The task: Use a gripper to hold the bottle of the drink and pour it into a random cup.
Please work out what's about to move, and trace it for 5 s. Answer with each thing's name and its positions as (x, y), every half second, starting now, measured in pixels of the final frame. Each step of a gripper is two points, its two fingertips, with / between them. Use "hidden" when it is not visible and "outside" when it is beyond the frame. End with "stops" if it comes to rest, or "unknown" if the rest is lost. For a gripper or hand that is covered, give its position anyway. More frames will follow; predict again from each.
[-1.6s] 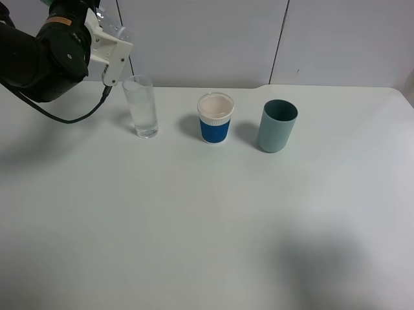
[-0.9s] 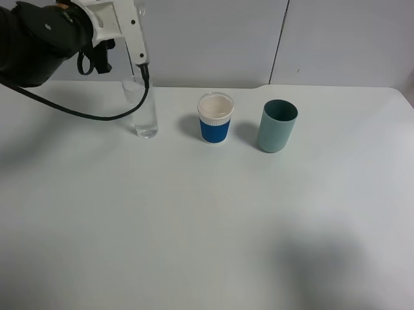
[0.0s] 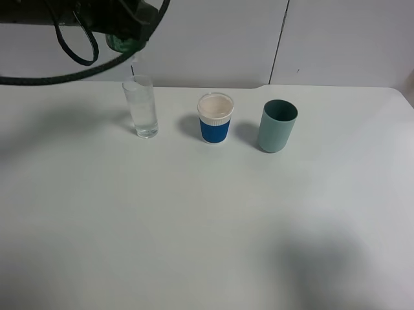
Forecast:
clear plastic bottle with green label: (125, 21) (112, 50) (98, 86) (80, 115) (74, 127) (104, 139) (127, 156) (140, 167) (146, 179) (147, 183) (148, 183)
black two-finger gripper: (158, 10)/(127, 1) (147, 45)/(115, 29) (132, 85)/(102, 67) (113, 113)/(82, 101) (105, 126)/(74, 114) (133, 141)/(104, 127) (152, 163)/(123, 146) (166, 174)/(146, 152) (170, 186)/(153, 163) (172, 190)/(155, 167) (173, 191)/(155, 166)

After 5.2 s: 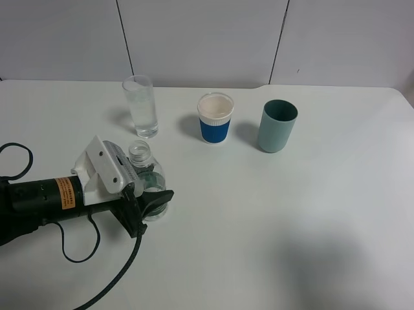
black two-finger gripper: (174, 192)/(154, 165) (165, 189)/(140, 160) (155, 186)/(126, 155) (138, 181)/(104, 154) (116, 173)/(77, 155) (103, 115)/(52, 97) (91, 57)/(27, 38) (53, 24)/(7, 6) outside outside outside

